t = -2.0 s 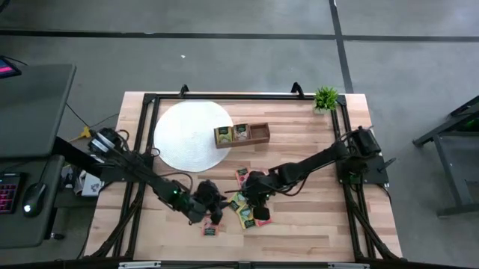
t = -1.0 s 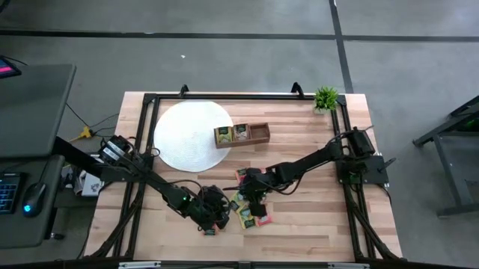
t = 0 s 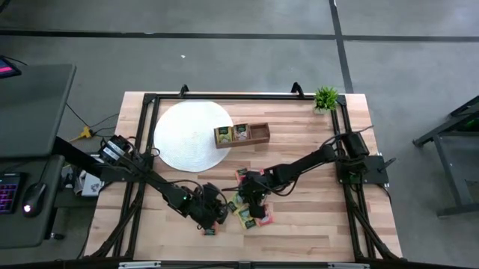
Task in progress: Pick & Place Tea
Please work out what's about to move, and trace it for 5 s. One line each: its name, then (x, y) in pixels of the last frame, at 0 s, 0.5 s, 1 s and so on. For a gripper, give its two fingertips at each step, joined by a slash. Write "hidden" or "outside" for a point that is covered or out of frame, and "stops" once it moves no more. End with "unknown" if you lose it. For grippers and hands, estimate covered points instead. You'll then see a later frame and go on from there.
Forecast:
green tea packet: (235, 203) (235, 202) (236, 202) (237, 204) (239, 208) (240, 209) (239, 208) (237, 204) (236, 201) (235, 196) (233, 191)
robot's left gripper: (221, 201)/(225, 205) (224, 201)/(228, 203) (224, 200)/(228, 202) (225, 202)/(229, 205) (228, 205)/(231, 209) (230, 206)/(233, 210) (228, 206)/(232, 209) (227, 205)/(231, 209) (227, 206)/(228, 206) (225, 202)/(225, 202) (219, 193)/(219, 193)
robot's right gripper: (245, 202)/(245, 202) (245, 202)/(245, 202) (245, 202)/(245, 202) (246, 203)/(246, 203) (250, 208)/(250, 208) (247, 208)/(247, 208) (246, 205)/(246, 205) (243, 204)/(243, 204) (242, 203)/(242, 203) (243, 203)/(243, 203) (241, 191)/(241, 191)

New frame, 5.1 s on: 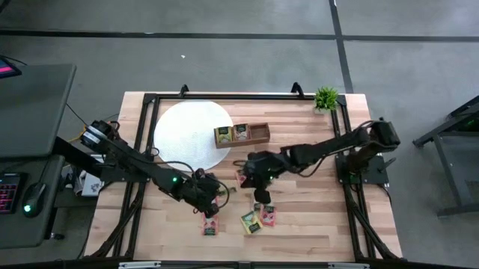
green tea packet: (232, 190) hidden hidden hidden hidden (233, 156) (238, 147) (243, 138) (247, 133) stops
robot's left gripper: (220, 193)/(220, 193) (229, 183)/(229, 183) (234, 178)/(234, 178) (233, 178)/(233, 178) (216, 163)/(216, 163) (207, 147)/(207, 147) (229, 126)/(230, 127) (238, 118)/(239, 131) (238, 129)/(235, 143) (237, 122)/(236, 136) (242, 125)/(241, 139)
robot's right gripper: (241, 187)/(241, 187) (241, 187)/(239, 178) (245, 183)/(244, 174) (244, 177)/(244, 177) (241, 172)/(241, 172) (244, 147)/(244, 147) (261, 133)/(261, 133) (256, 131)/(256, 131) stops

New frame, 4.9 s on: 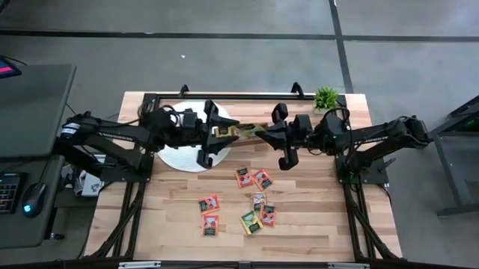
green tea packet: (249, 131) (249, 131) (250, 130) (253, 129) (245, 124) (239, 129) (231, 130) (222, 132) (223, 133) stops
robot's left gripper: (240, 123)/(239, 137) (244, 121)/(244, 133) (244, 125)/(244, 126) (244, 124)/(244, 124) (241, 120)/(241, 120) (238, 124)/(238, 124) (226, 128)/(226, 128) (223, 125)/(223, 125) (226, 128)/(226, 128) (225, 126)/(226, 127) (226, 125)/(228, 130)
robot's right gripper: (257, 131)/(257, 131) (256, 131)/(256, 131) (256, 131)/(256, 131) (257, 135)/(256, 129) (271, 126)/(272, 113) (287, 128)/(289, 116) (287, 132)/(288, 120) stops

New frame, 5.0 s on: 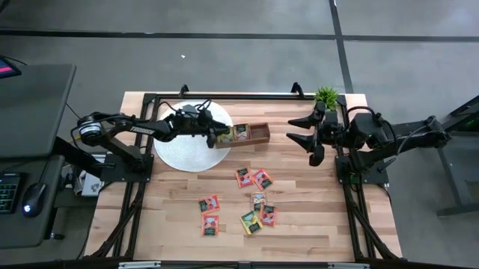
robot's left gripper: (226, 125)/(228, 130) (212, 128)/(214, 134) (205, 163)/(207, 168) (194, 191)/(196, 195) (193, 203)/(196, 206) stops
robot's right gripper: (286, 134)/(287, 123) (265, 149)/(266, 137) (240, 162)/(240, 150) (233, 180)/(233, 176) (224, 191)/(224, 191) (222, 204)/(222, 204) (221, 202)/(221, 202) (215, 205)/(215, 205) (217, 207)/(217, 207) (217, 208)/(217, 208) (222, 208)/(222, 208)

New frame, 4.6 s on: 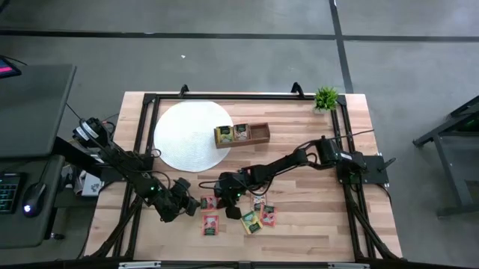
red tea packet: (210, 203) (211, 203) (212, 203) (212, 203) (212, 203) (212, 203) (213, 202) (216, 196) (224, 183) (229, 177) (231, 176)
robot's left gripper: (197, 202)/(201, 204) (196, 202)/(200, 205) (200, 201)/(204, 204) (202, 199)/(206, 201) (206, 200)/(210, 202) (205, 203)/(208, 206) (206, 205)/(206, 205) (207, 203)/(207, 203) (218, 191)/(218, 191) (223, 180)/(223, 180) (222, 181)/(222, 181)
robot's right gripper: (218, 208)/(218, 208) (222, 208)/(222, 208) (222, 208)/(222, 208) (222, 208)/(222, 208) (222, 208)/(222, 208) (222, 208)/(222, 208) (222, 208)/(222, 208) (221, 204)/(221, 204) (225, 189)/(225, 189) (227, 185)/(226, 174) (226, 180)/(225, 170)

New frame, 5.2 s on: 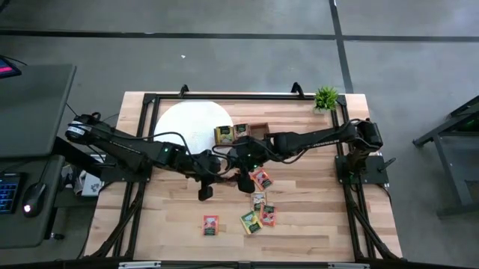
red tea packet: (231, 176) (231, 176) (231, 176) (231, 176) (233, 175) (245, 170) (257, 147) (257, 130) (258, 127) stops
robot's left gripper: (223, 180)/(223, 180) (225, 180)/(225, 180) (225, 179)/(225, 179) (225, 179)/(225, 179) (225, 177)/(225, 179) (209, 168)/(212, 177) (208, 178)/(211, 188) (212, 176)/(215, 185) stops
robot's right gripper: (227, 181)/(225, 170) (226, 181)/(225, 171) (225, 181)/(225, 175) (225, 178)/(225, 178) (226, 176)/(226, 176) (238, 169)/(238, 169) (258, 135)/(258, 135) (257, 120)/(257, 120) stops

